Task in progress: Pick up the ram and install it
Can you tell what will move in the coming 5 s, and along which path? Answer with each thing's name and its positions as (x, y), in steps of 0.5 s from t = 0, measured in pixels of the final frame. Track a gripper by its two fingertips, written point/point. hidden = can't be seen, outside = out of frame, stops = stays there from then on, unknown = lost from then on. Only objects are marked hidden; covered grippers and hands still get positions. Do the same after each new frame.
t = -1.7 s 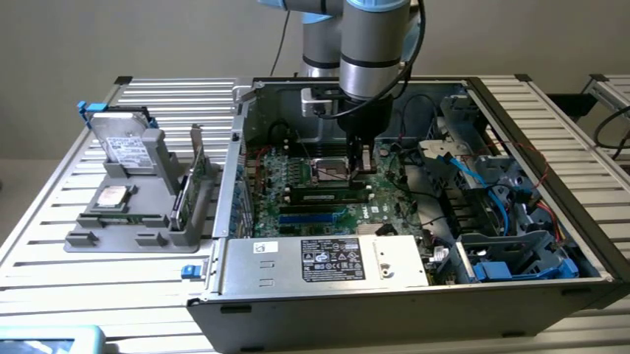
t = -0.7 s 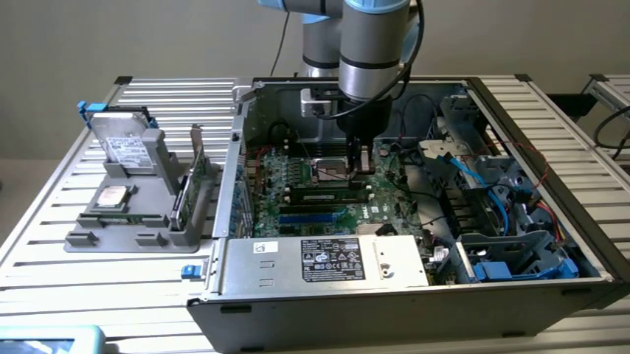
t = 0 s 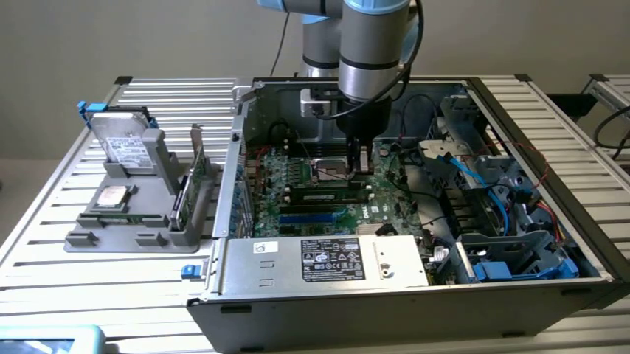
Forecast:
gripper: (353, 188)/(353, 188) (353, 189)/(353, 189) (353, 189)/(353, 189) (353, 189)/(353, 190) (353, 189)/(353, 190) (353, 190)/(353, 190) (352, 190)/(352, 191) (351, 188)/(351, 188) (345, 187)/(345, 188) (337, 188)/(337, 188) (332, 188)/(332, 188)

